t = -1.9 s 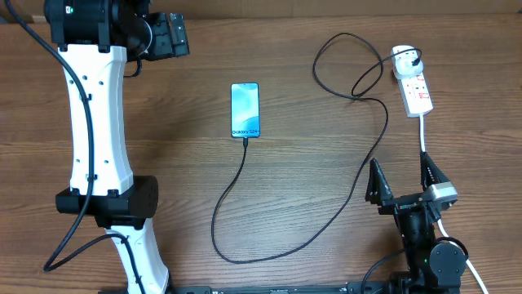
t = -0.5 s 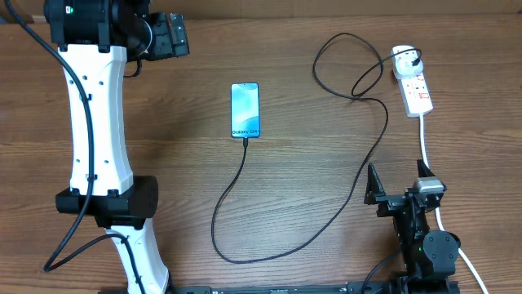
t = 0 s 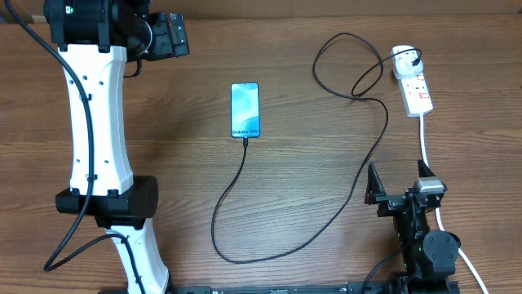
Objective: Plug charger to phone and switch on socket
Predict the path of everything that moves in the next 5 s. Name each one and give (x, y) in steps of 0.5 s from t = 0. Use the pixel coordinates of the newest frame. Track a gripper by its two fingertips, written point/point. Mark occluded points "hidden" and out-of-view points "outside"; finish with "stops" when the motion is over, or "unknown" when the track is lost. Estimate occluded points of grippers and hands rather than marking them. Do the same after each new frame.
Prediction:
robot's left gripper: (137, 55)/(184, 45) (137, 55)/(184, 45) (137, 55)/(184, 45) (137, 55)/(184, 45) (137, 58)/(184, 47) (139, 75)/(185, 65) (129, 128)/(176, 119) (112, 184)/(159, 172) (126, 168)/(172, 165) (131, 163)/(177, 165) (131, 161)/(177, 164)

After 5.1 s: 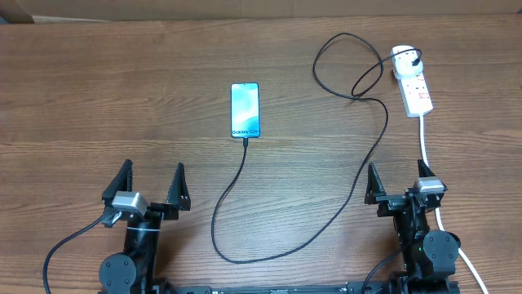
robot's left gripper: (132, 161)/(177, 164) (127, 168)/(171, 165) (133, 173)/(177, 172) stops

